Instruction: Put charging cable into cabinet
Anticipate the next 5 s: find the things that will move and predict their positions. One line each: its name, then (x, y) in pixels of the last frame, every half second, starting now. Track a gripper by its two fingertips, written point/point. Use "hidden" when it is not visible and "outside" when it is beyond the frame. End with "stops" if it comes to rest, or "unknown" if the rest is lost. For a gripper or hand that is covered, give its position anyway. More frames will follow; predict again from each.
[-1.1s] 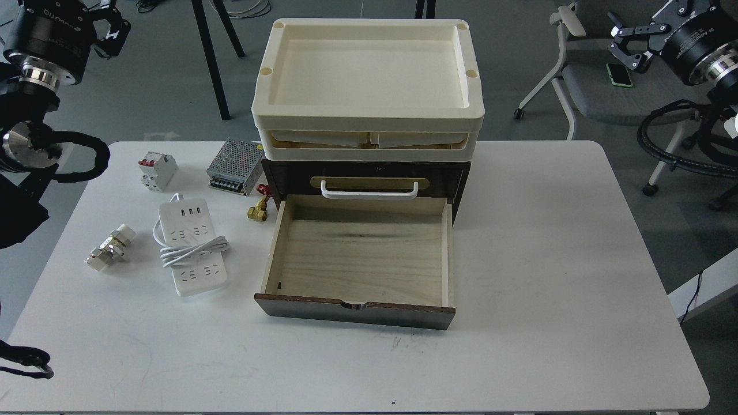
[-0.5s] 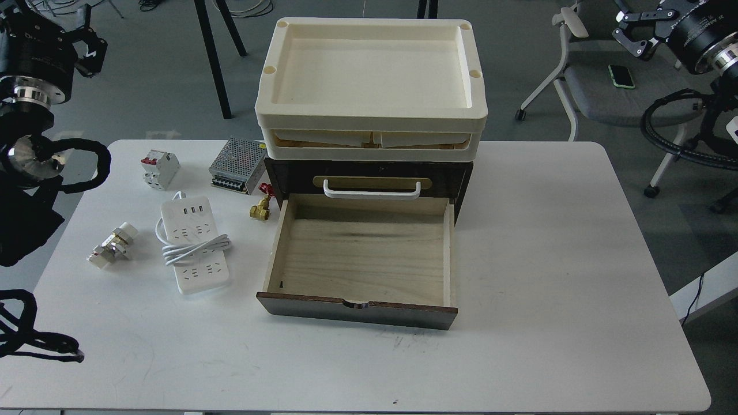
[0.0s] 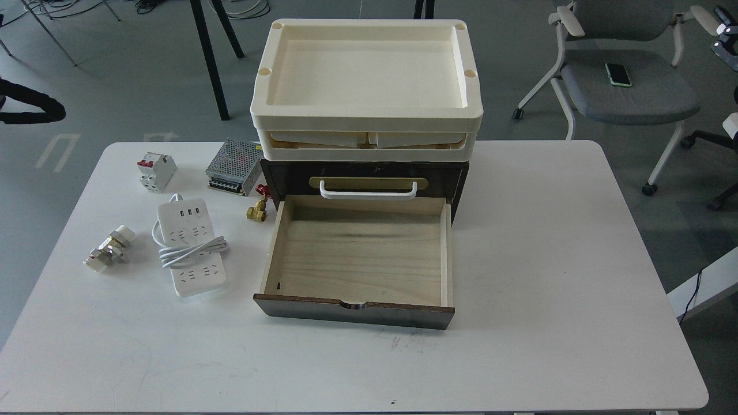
white power strip with coiled cable: (191, 246) (191, 246) (191, 246) (191, 246) (194, 248) (236, 252) (293, 254) (331, 250) (342, 259) (342, 251) (336, 243)
robot's left gripper: outside (166, 183)/(128, 156) (203, 238)/(175, 205) (210, 252)/(190, 232) (204, 246)/(204, 245) (191, 215)/(191, 215) (278, 215)/(278, 215) (329, 226)/(329, 226) (340, 238)/(340, 238) (336, 225)/(336, 225) (329, 212)/(329, 212)
robot's right gripper: outside/(733, 4) outside outside outside outside outside outside outside outside outside outside

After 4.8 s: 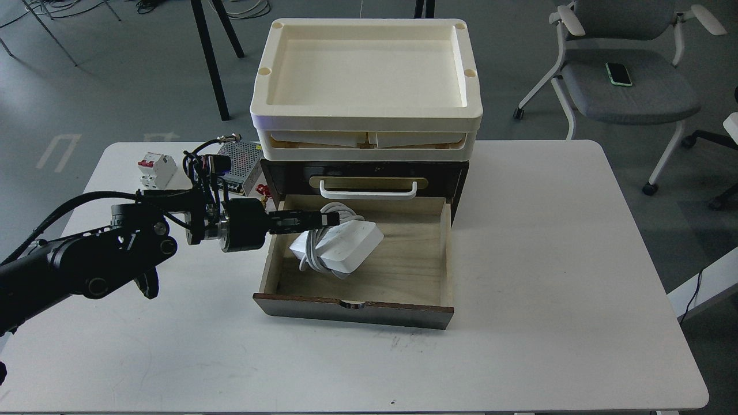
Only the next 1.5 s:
white power strip with coiled cable: (336, 242) (337, 244) (344, 254) (352, 264)
robot's left gripper: (333, 218)/(333, 218) (339, 220)/(328, 223) (321, 200)/(300, 214) (145, 35)/(163, 81)
robot's right gripper: outside outside outside outside/(706, 71)

